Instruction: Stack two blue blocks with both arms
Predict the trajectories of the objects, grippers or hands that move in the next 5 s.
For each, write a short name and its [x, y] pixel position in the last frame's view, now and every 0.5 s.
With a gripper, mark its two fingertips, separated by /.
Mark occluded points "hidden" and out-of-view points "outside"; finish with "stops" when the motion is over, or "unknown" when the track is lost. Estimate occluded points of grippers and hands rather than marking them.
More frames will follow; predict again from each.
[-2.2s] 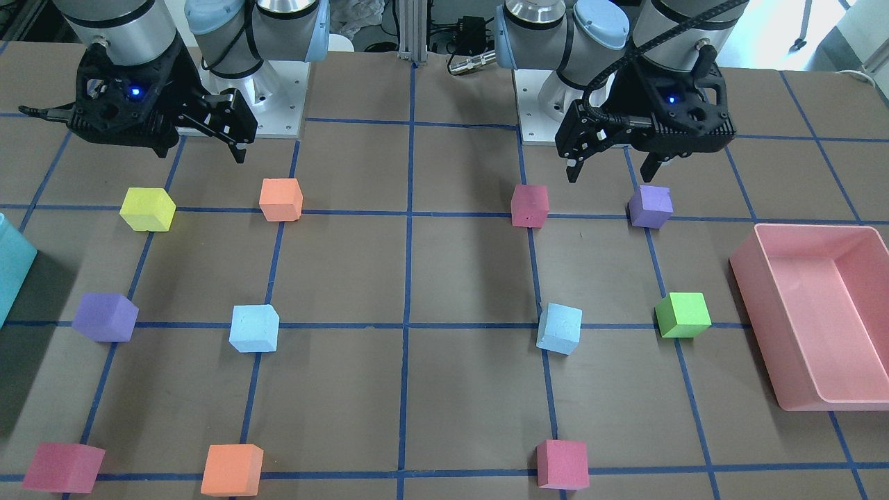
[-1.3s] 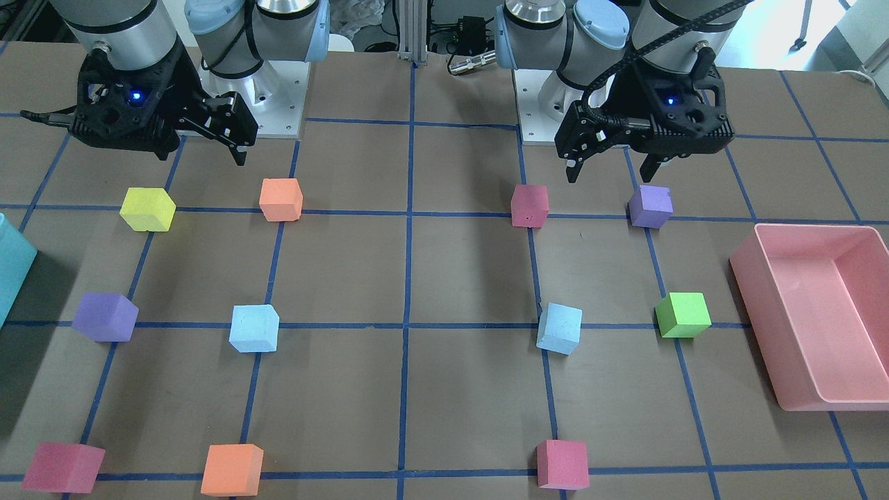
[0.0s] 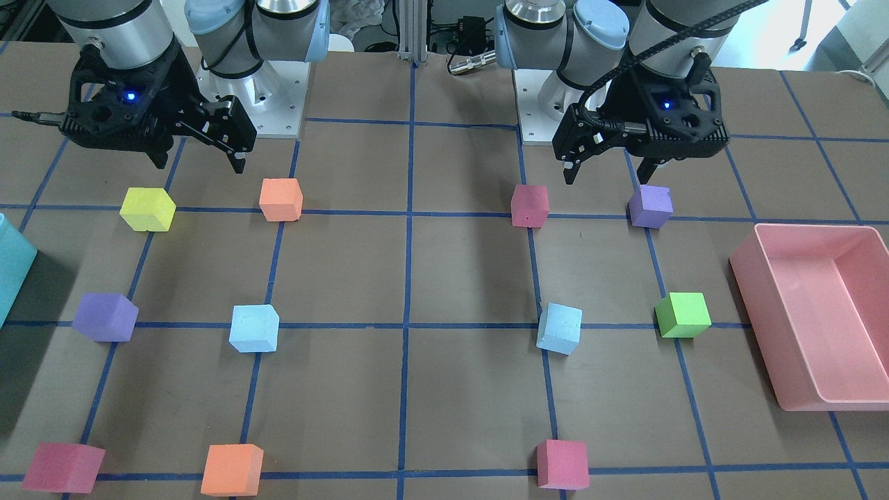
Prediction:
light blue block: [254, 328] [254, 328] [254, 328] [254, 328] [254, 328] [254, 328] [254, 328] [261, 330] [299, 328] [338, 326] [368, 321]
robot's left gripper: [636, 181]/[570, 181] [637, 181]/[570, 181] [638, 181]/[571, 181] [635, 185]/[569, 185] [637, 189]/[571, 189] [637, 201]/[570, 195] [620, 262]/[557, 250] [596, 325]/[542, 313] [582, 336]/[535, 324] [572, 337]/[542, 329] [577, 332]/[548, 325]
robot's right gripper: [239, 169]/[168, 164] [240, 169]/[169, 165] [247, 223]/[179, 221] [260, 285]/[197, 285] [275, 310]/[219, 313] [282, 310]/[228, 315] [283, 320]/[230, 324] [273, 327]/[239, 329] [283, 334]/[252, 335] [346, 325]/[316, 325] [393, 312]/[364, 311]

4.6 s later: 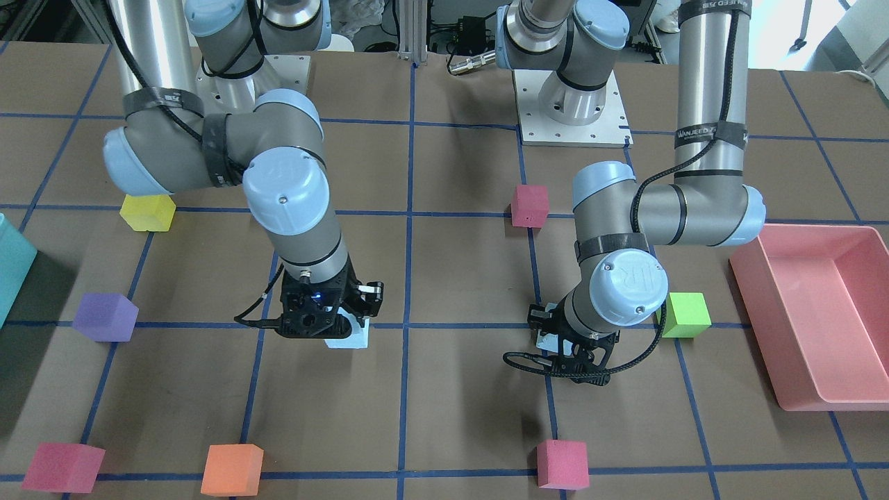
light blue block: [347, 325] [375, 320] [397, 318] [402, 323] stops
light blue block: [557, 331] [560, 325] [562, 320] [560, 316] [530, 310] [478, 304] [426, 297] [407, 298] [406, 302] stops
robot's left gripper: [572, 337]/[544, 330] [578, 329]/[549, 322] [580, 323]/[553, 319] [580, 321]/[553, 317] [567, 318]/[540, 315] [502, 306]/[475, 305] [428, 303]/[401, 305] [416, 307]/[389, 309] [423, 310]/[396, 313] [424, 313]/[397, 317] [436, 303]/[381, 309]
robot's right gripper: [361, 320]/[331, 320] [398, 312]/[370, 311] [411, 315]/[384, 314] [420, 318]/[375, 315] [414, 313]/[361, 309] [365, 294]/[308, 286] [319, 247]/[258, 240] [290, 198]/[225, 195] [260, 181]/[193, 180] [242, 167]/[173, 163] [237, 164]/[168, 159]

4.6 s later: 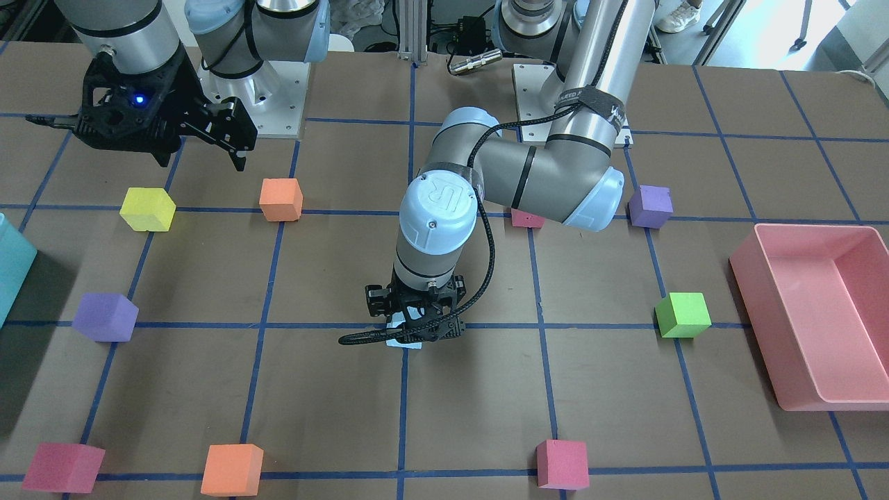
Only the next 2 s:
robot's left gripper: [427, 313]/[392, 317] [445, 294]/[388, 300] [543, 229]/[479, 229] [615, 199]/[550, 200] [641, 193]/[575, 198]

